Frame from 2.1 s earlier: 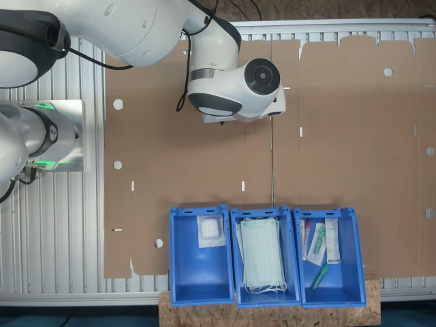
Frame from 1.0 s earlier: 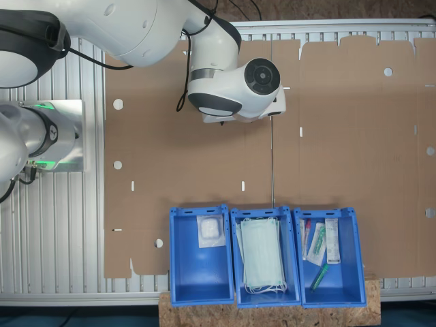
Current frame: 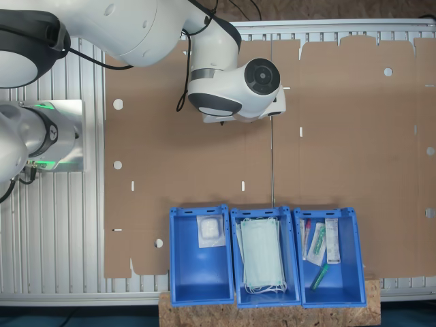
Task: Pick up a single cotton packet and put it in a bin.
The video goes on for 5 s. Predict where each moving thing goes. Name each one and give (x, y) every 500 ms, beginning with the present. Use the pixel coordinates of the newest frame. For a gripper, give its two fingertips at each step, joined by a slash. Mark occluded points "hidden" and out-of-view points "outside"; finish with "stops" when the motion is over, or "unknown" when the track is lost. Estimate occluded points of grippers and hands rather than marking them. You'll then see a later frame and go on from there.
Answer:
gripper: (251, 120)/(223, 123) (251, 120)/(223, 123) (251, 120)/(223, 123) (251, 120)/(223, 123) (251, 120)/(223, 123) (252, 120)/(224, 123) (257, 121)/(228, 123) (263, 120)/(233, 119) (268, 118)/(238, 113) (269, 111)/(239, 104) (272, 99)/(243, 89)

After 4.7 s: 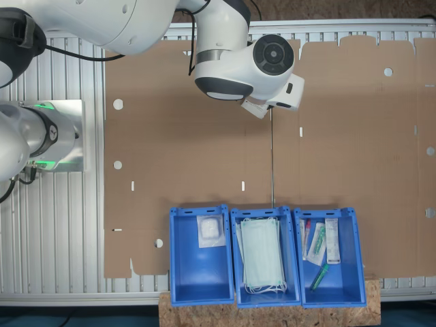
gripper: (268, 107)/(239, 99) (276, 95)/(247, 83) (277, 94)/(249, 80) (274, 99)/(247, 84) (280, 98)/(253, 83) (281, 99)/(255, 85) (276, 106)/(250, 92) (272, 111)/(247, 96) (270, 114)/(245, 100) stops

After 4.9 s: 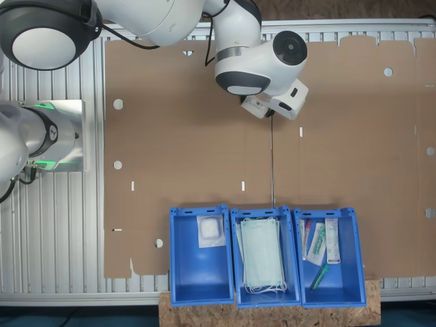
gripper: (269, 115)/(245, 101) (269, 115)/(245, 101) (269, 115)/(245, 101) (269, 115)/(245, 101) (269, 115)/(245, 101) (269, 115)/(245, 101) (265, 111)/(248, 101) (259, 107)/(254, 104) (259, 107)/(254, 104) (260, 107)/(255, 104) (267, 95)/(262, 92)

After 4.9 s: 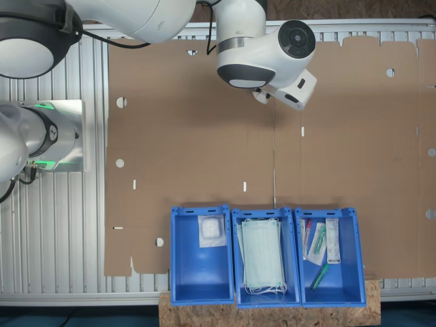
gripper: (265, 98)/(259, 95) (280, 81)/(274, 77) (265, 92)/(258, 88) (233, 135)/(226, 132) (221, 180)/(213, 178) (212, 223)/(204, 222) (206, 249)/(198, 248) (208, 253)/(200, 253) (210, 254)/(202, 254) stops

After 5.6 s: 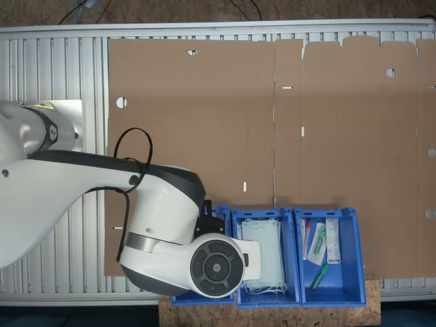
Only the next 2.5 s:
gripper: (212, 255)/(204, 255) (216, 255)/(200, 255) (226, 255)/(191, 255) stops

